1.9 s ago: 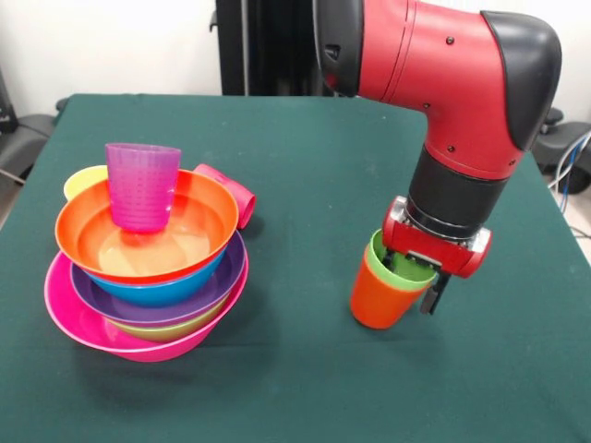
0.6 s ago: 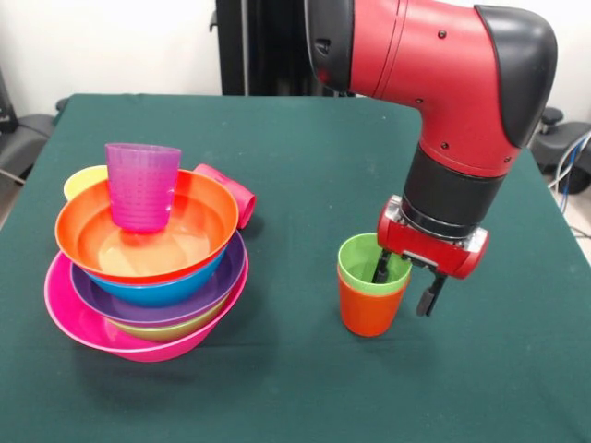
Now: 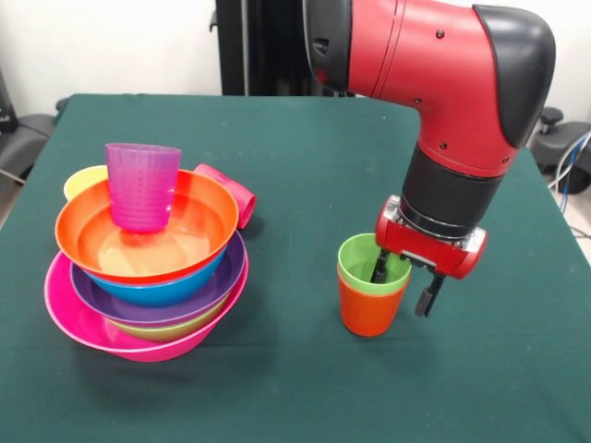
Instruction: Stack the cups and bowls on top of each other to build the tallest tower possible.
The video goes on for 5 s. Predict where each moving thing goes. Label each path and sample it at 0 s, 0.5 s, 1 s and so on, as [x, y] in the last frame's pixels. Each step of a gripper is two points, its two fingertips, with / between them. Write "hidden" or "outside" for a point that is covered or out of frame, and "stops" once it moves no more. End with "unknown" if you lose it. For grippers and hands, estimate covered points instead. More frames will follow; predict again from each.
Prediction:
orange plastic cup: [372, 292] [372, 292] [374, 291] [371, 288] [370, 281] [404, 200] [439, 109] [443, 7] [364, 0] [279, 12] [246, 26]
green plastic cup: [373, 280] [373, 280] [376, 279] [373, 275] [371, 268] [405, 185] [440, 90] hidden hidden hidden hidden
gripper: [416, 325]/[381, 310] [414, 325]/[379, 309] [410, 323]/[381, 310] [396, 316]/[395, 316] [395, 310]/[394, 309] [424, 239]/[424, 239] [483, 118]/[482, 118] outside outside [297, 6]/[297, 6] [263, 40]/[262, 40]

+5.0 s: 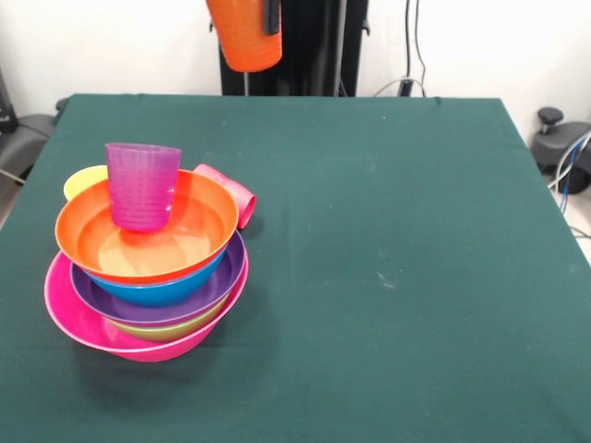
orange plastic cup: [246, 26] [233, 34] [190, 36] [156, 46] [161, 75] [176, 104] [173, 120] [159, 120] [155, 104] [156, 57] [134, 42]
green plastic cup: hidden [229, 18] [185, 20] [150, 31] [157, 61] [172, 90] [167, 107] [152, 107] [149, 90] [150, 42] [127, 26]
gripper: [263, 40]/[262, 40] [257, 48]/[257, 48] [213, 48]/[212, 48] [166, 59]/[166, 59] [181, 93]/[181, 93] [197, 119]/[197, 119] [192, 134]/[191, 133] [178, 134]/[177, 134] [176, 115]/[176, 115] [178, 66]/[178, 66] [155, 56]/[154, 56]

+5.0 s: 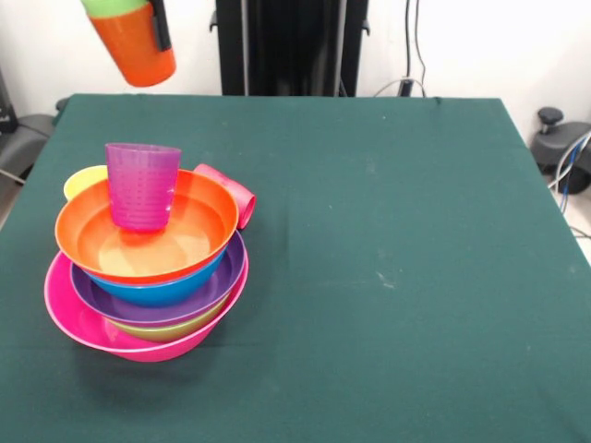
orange plastic cup: [134, 42] [122, 76] [117, 100] [122, 106] [126, 117] [125, 123] [105, 102] [85, 72] [97, 70] [119, 82] [125, 100]
green plastic cup: [127, 26] [113, 60] [108, 84] [113, 90] [117, 102] [116, 109] [96, 86] [75, 56] [88, 54] [111, 66] [117, 85]
translucent purple cup: [142, 186] [142, 186] [141, 187] [136, 189] [136, 190] [158, 191] [172, 192] [151, 190] [129, 190] [160, 191] [173, 193]
gripper: [155, 56]/[154, 56] [136, 93]/[135, 93] [137, 114]/[136, 113] [145, 119]/[145, 119] [146, 130]/[145, 129] [149, 138]/[148, 138] [128, 120]/[127, 120] [101, 79]/[100, 79] [121, 84]/[120, 84] [146, 92]/[145, 92] [151, 115]/[150, 115]

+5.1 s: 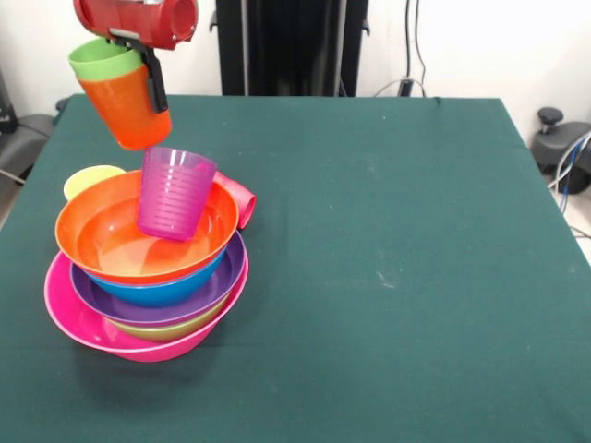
orange plastic cup: [126, 104] [123, 114] [119, 108] [98, 82] [95, 79] [55, 139] [86, 186] [105, 171] [108, 137] [115, 143] [116, 146]
green plastic cup: [117, 89] [115, 99] [110, 92] [89, 66] [86, 63] [46, 122] [77, 170] [96, 155] [99, 122] [107, 128] [109, 130]
translucent purple cup: [175, 193] [187, 197] [181, 194] [132, 193] [129, 193] [138, 193] [175, 209] [189, 213] [180, 211] [138, 221] [121, 224]
gripper: [150, 119]/[149, 119] [147, 129]/[147, 128] [141, 121]/[140, 121] [121, 96]/[121, 95] [119, 96]/[119, 96] [75, 158]/[74, 158] [109, 220]/[108, 220] [135, 187]/[134, 187] [132, 144]/[132, 144] [153, 162]/[152, 162] [141, 162]/[141, 162]

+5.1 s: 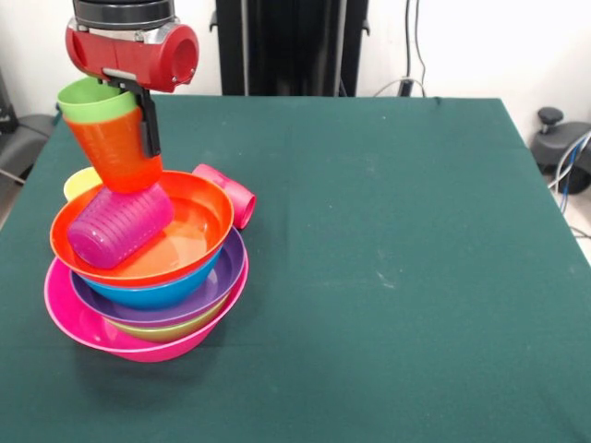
orange plastic cup: [115, 146] [114, 146] [113, 146] [113, 146] [112, 146] [110, 145] [107, 143] [132, 148] [184, 150] [179, 129] [169, 118]
green plastic cup: [108, 130] [106, 130] [105, 130] [105, 130] [104, 130] [102, 128] [100, 126] [126, 131] [179, 133] [174, 113] [164, 102]
translucent purple cup: [121, 224] [121, 224] [121, 224] [121, 224] [121, 224] [120, 223] [120, 222] [126, 223] [134, 195] [124, 234] [142, 212]
gripper: [141, 162]/[140, 162] [139, 162]/[139, 162] [138, 162]/[138, 162] [138, 161]/[138, 161] [138, 161]/[137, 161] [135, 161]/[135, 161] [132, 159]/[132, 159] [165, 164]/[164, 163] [216, 166]/[215, 166] [208, 146]/[207, 145] [198, 133]/[197, 132]

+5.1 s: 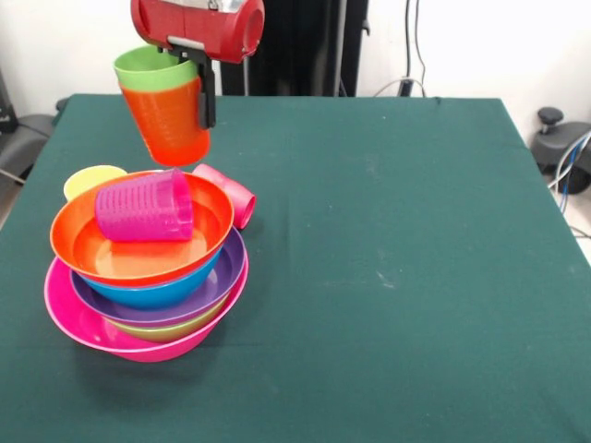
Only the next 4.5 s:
orange plastic cup: [167, 116] [159, 117] [137, 141] [114, 161] [111, 159] [120, 156] [158, 154] [193, 147] [189, 147] [198, 162]
green plastic cup: [162, 100] [154, 100] [131, 123] [109, 144] [107, 142] [115, 138] [154, 136] [190, 131] [186, 131] [195, 147]
gripper: [196, 133]/[196, 133] [189, 134]/[188, 134] [167, 174]/[167, 174] [144, 179]/[143, 179] [136, 177]/[136, 177] [148, 173]/[147, 172] [194, 172]/[193, 172] [225, 164]/[224, 164] [217, 163]/[217, 163] [227, 181]/[226, 181]

